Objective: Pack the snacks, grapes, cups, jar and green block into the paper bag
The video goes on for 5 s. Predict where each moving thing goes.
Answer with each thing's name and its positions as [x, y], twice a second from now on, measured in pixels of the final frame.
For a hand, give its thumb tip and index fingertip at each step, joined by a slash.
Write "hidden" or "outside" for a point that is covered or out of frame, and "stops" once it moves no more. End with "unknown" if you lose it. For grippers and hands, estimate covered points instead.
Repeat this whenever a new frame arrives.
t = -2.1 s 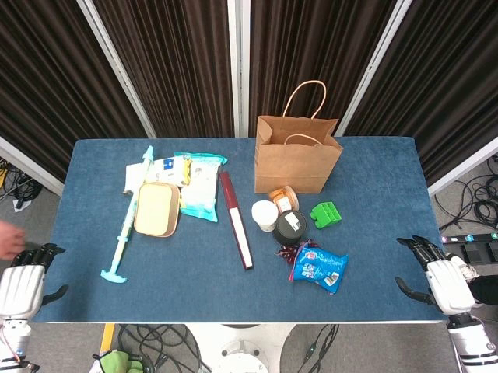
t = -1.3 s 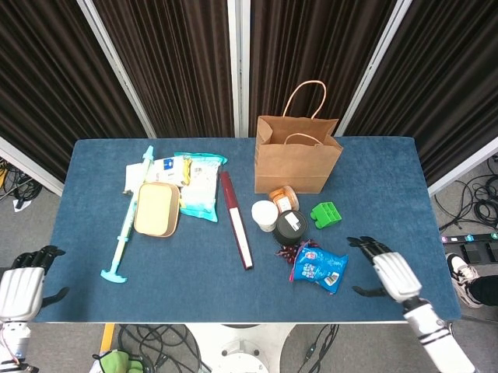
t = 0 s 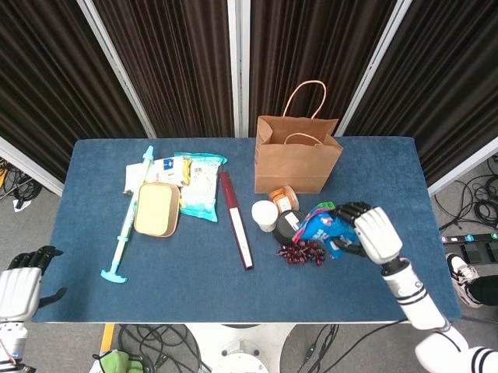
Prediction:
blue snack bag: [327, 231] [343, 141] [337, 108] [305, 113] [290, 121] hidden hidden hidden hidden hidden hidden
green block: [326, 214] [326, 214] [326, 214] [326, 214] [326, 214] [326, 214] [326, 214] [326, 214] [325, 214] [330, 200] [340, 166]
left robot hand: [65, 289]/[63, 253] [64, 290]/[61, 253] [62, 290]/[59, 253] stops
right robot hand: [333, 240]/[330, 212] [347, 151]/[357, 119] [341, 116]/[346, 85] [310, 121]/[309, 91] [294, 132]/[292, 95] [317, 155]/[317, 108] [349, 200]/[343, 161] [349, 230]/[338, 195] [333, 231]/[320, 198] [330, 214]/[320, 188] [338, 182]/[331, 151]

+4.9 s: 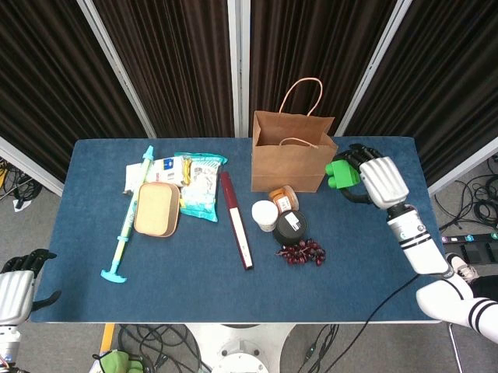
green block: [342, 173] [330, 136] hidden hidden hidden hidden hidden hidden hidden hidden hidden
black mesh cup: [290, 228] [290, 228] [290, 228] [290, 228] [290, 228] [290, 228] [290, 228] [288, 228] [287, 230] [291, 204] [334, 141]
white paper cup: [265, 215] [265, 215] [265, 215] [265, 215] [265, 215] [265, 215] [265, 215] [263, 214] [260, 212] [251, 203] [248, 201]
right robot hand: [341, 189]/[333, 159] [327, 153]/[322, 120] [312, 142]/[309, 101] [324, 159]/[323, 110] [363, 206]/[359, 169] [343, 249]/[328, 207] [307, 246]/[285, 204] [299, 243]/[280, 204] [297, 244]/[279, 208] [301, 221]/[291, 180] [339, 164]/[349, 116]

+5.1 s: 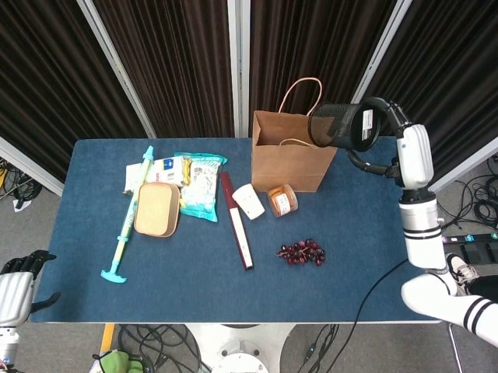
black mesh cup: [344, 127] [321, 121] [307, 130] hidden hidden hidden hidden hidden hidden hidden hidden
bunch of dark red grapes: [302, 253] [302, 253] [302, 253] [302, 253] [302, 253] [302, 253] [302, 253] [298, 254] [303, 242] [322, 178] [334, 119]
right robot hand: [349, 151]/[363, 102] [325, 144]/[331, 97] [310, 148]/[316, 99] [312, 180]/[311, 135] [316, 227]/[304, 195] [321, 265]/[298, 232] [314, 264]/[293, 235] [307, 260]/[293, 241] [312, 247]/[299, 228] [332, 188]/[330, 165] [343, 129]/[346, 103]

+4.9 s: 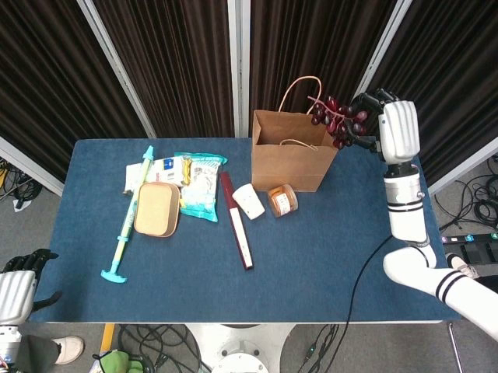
bunch of dark red grapes: [339, 120] [315, 113] [307, 138] [306, 145] [306, 145] [306, 145] [306, 145] [306, 145] [306, 145] [306, 145] hidden
clear jar with orange contents: [282, 200] [282, 200] [282, 200] [282, 200] [282, 200] [282, 200] [282, 200] [282, 200] [280, 200] [273, 199] [295, 152]
right robot hand: [348, 130]/[352, 105] [321, 124]/[324, 93] [311, 142]/[314, 78] [326, 144]/[337, 84] [350, 181]/[355, 134] [345, 233]/[330, 200] [318, 235]/[294, 191] [295, 223]/[271, 183] [288, 219]/[266, 184] [283, 217]/[263, 187] [303, 177]/[295, 136]

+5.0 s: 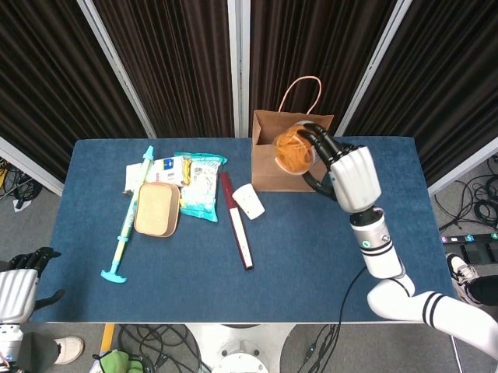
clear jar with orange contents: [297, 148] [316, 127] [302, 137] [269, 135] stops
white paper cup: [248, 201] [248, 201] [248, 201] [248, 201] [248, 201] [248, 201] [248, 201] [248, 201] [246, 197] [244, 179] [309, 124]
right robot hand: [304, 174]/[298, 132] [319, 149]/[325, 109] [312, 148]/[313, 98] [297, 156]/[302, 100] [279, 220]/[264, 182] [281, 234]/[256, 198] [266, 223]/[239, 188] [261, 218]/[237, 185] [258, 212]/[236, 180] [261, 198]/[237, 160] [311, 154]/[314, 98]

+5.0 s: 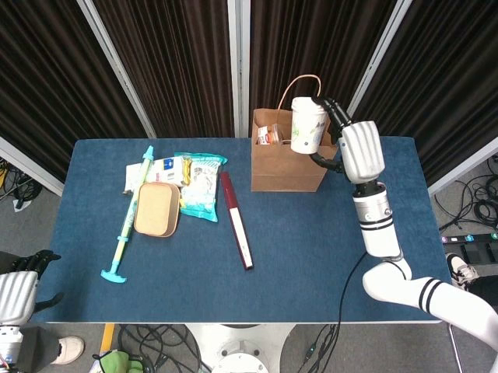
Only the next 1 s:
white paper cup: [308, 124] [317, 112] [294, 134]
right robot hand: [311, 155]/[313, 99] [306, 138]/[327, 89] [307, 145]/[317, 96]

